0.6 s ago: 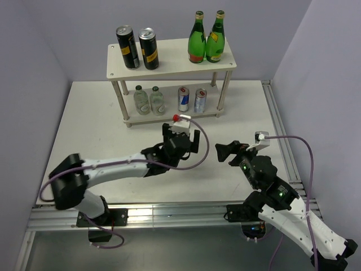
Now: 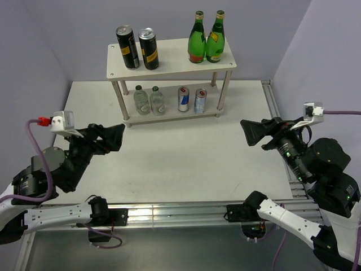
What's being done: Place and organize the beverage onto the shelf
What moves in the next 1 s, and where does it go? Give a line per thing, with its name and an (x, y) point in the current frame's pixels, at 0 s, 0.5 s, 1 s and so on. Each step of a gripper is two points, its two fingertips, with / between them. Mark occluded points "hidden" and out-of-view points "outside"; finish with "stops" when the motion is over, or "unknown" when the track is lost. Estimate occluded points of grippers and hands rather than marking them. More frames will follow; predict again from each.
robot's left gripper: (104, 125)/(125, 124) (110, 131)/(133, 131) (107, 131)/(131, 130)
robot's right gripper: (241, 117)/(261, 117) (236, 124)/(257, 122) (238, 123)/(259, 121)

